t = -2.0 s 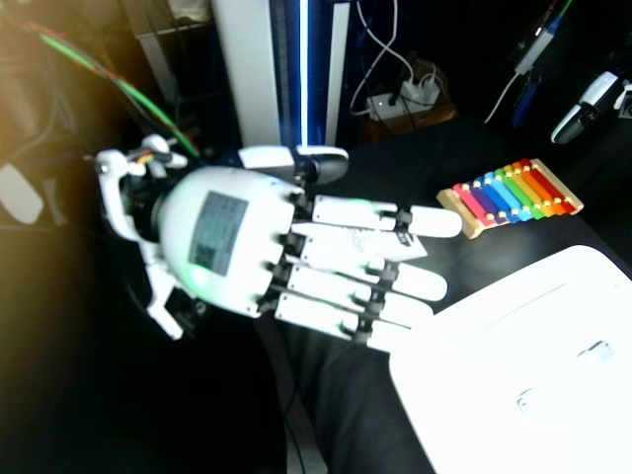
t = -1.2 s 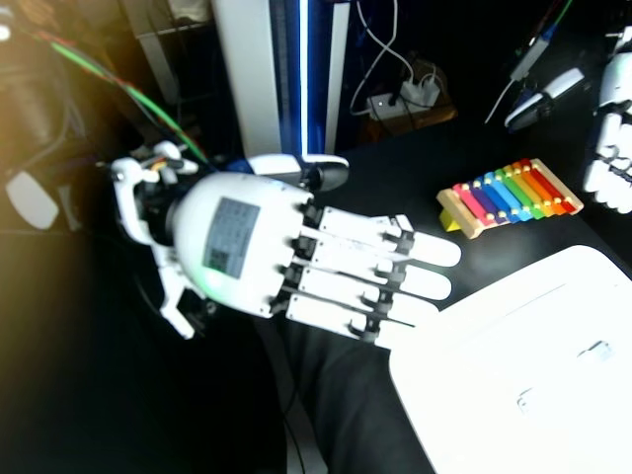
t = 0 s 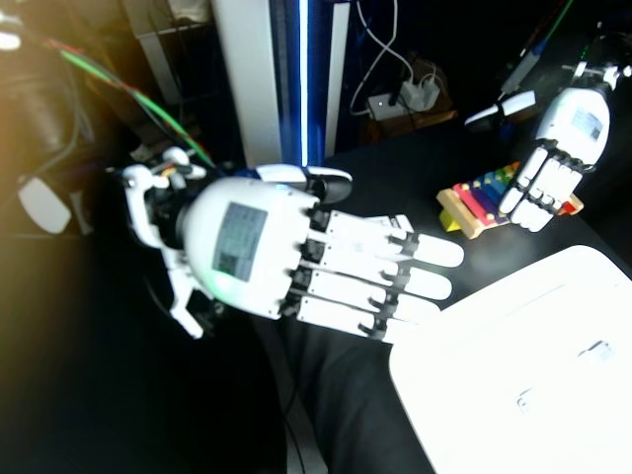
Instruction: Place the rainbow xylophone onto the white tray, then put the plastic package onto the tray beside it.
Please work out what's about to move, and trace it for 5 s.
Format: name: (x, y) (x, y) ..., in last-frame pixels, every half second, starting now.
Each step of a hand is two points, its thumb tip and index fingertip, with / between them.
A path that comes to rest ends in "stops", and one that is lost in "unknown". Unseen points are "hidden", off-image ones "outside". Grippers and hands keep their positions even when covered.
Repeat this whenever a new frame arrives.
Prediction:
rainbow xylophone: (511, 197) (511, 197) (511, 197) (511, 196) (509, 192) (521, 187) (537, 181) (553, 175) (576, 216) (600, 258) (619, 294)
left robot hand: (352, 184)/(463, 256) (352, 180)/(466, 252) (354, 171)/(468, 248) (351, 156)/(469, 233) (355, 155)/(475, 221) (357, 156)/(475, 218) (357, 157)/(475, 217) (357, 158)/(474, 216) (367, 156)/(489, 206) (376, 153)/(504, 196) (386, 147)/(522, 177)
right robot hand: (466, 125)/(502, 211) (468, 134)/(515, 225) (472, 141)/(520, 231) (462, 150)/(502, 238) (466, 165)/(488, 238) (480, 162)/(506, 232) (496, 155)/(530, 223) (512, 148)/(555, 215) (534, 191)/(582, 253) (556, 235)/(609, 291) (575, 271)/(630, 323)

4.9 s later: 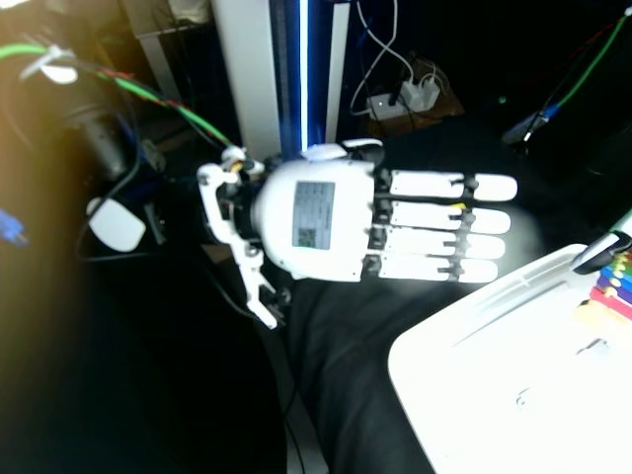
rainbow xylophone: (618, 291) (623, 305) (625, 305) (621, 314) (615, 325) (603, 344) (595, 355) stops
left robot hand: (383, 151)/(516, 188) (398, 130)/(546, 132) (402, 129)/(545, 132) (406, 128)/(548, 127) (406, 127)/(549, 125) (408, 123)/(551, 121) (397, 121)/(542, 126) (361, 128)/(501, 165) (323, 143)/(448, 210) (301, 155)/(412, 228) (302, 162)/(390, 235)
right robot hand: (573, 270)/(630, 321) (584, 278)/(630, 333) (584, 289)/(630, 341) (577, 292)/(630, 347) (575, 296)/(630, 354) (580, 296)/(630, 358) (585, 266)/(630, 329) (579, 210)/(630, 274) (567, 196)/(630, 262) (558, 194)/(630, 260) (550, 190)/(630, 259)

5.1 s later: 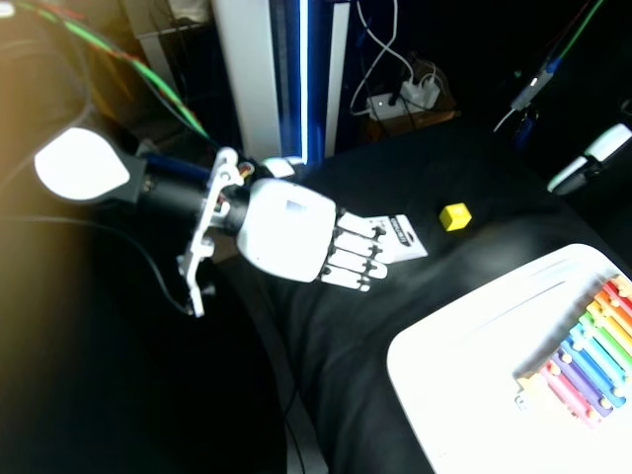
left robot hand: (303, 163)/(386, 236) (303, 161)/(385, 247) (301, 170)/(387, 258) (299, 179)/(388, 270) (296, 181)/(384, 271) (294, 187)/(380, 273) (294, 199)/(378, 275) (297, 209)/(375, 275) (304, 216)/(371, 273) (311, 223)/(366, 271) (339, 226)/(391, 252)
right robot hand: (549, 190)/(630, 259) (545, 191)/(630, 260) (542, 189)/(630, 261) (539, 188)/(630, 263) (538, 188)/(630, 265) (537, 189)/(630, 269) (535, 189)/(629, 274) stops

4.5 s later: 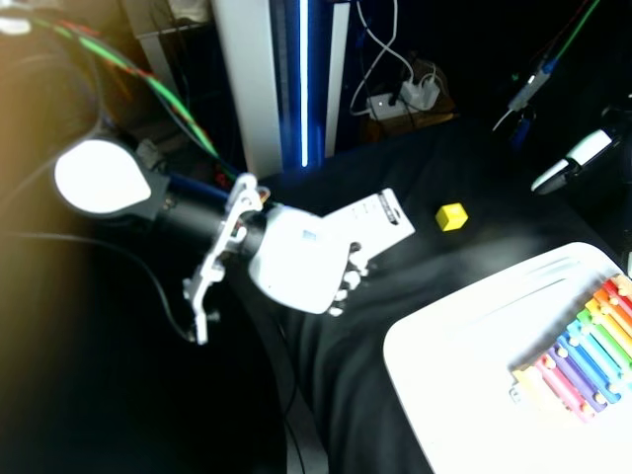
white plastic package: (348, 237) (363, 245) (378, 253) (403, 257) (437, 257) (472, 280) (482, 304) (491, 327) (501, 351) (501, 351) (507, 349)
left robot hand: (311, 223)/(366, 271) (339, 226)/(391, 252) (367, 228)/(415, 234) (401, 223)/(444, 209) (437, 209)/(478, 186) (477, 246)/(528, 214) (474, 265)/(544, 274) (472, 284)/(561, 333) (469, 303)/(577, 393) (475, 318)/(573, 412) (485, 307)/(604, 415)
right robot hand: (532, 191)/(630, 276) (532, 191)/(628, 276) (532, 192)/(625, 276) (530, 193)/(624, 276) (530, 193)/(624, 276) (529, 191)/(623, 276) (558, 163)/(626, 246) (586, 135)/(628, 217) (614, 108)/(630, 188) (613, 108)/(630, 188) (609, 109)/(630, 189)

